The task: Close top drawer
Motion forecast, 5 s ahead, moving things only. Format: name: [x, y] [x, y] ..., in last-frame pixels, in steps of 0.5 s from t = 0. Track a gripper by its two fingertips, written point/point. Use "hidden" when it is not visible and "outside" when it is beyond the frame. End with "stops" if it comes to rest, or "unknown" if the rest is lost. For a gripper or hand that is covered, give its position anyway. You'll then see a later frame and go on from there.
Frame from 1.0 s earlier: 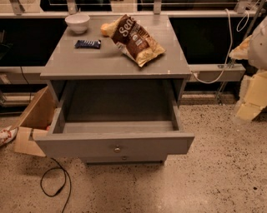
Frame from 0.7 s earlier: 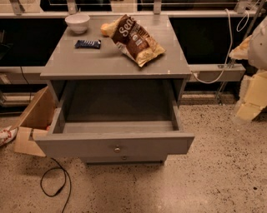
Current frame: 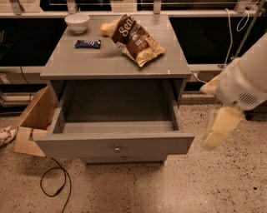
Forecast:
gray top drawer: [116, 116] [116, 116] [116, 116] [116, 116] [117, 114] [117, 114] [117, 111] [117, 107] [117, 103] [118, 100] [118, 97]
robot gripper: [201, 89]/[206, 147] [179, 121]/[184, 172] [161, 149]/[163, 185] [145, 154]/[144, 164] [137, 144]/[136, 146] [138, 143]/[137, 146] [143, 136]/[142, 139] [148, 127]/[147, 131] [149, 119]/[149, 123] [150, 114]/[150, 117] [152, 109]/[151, 113]

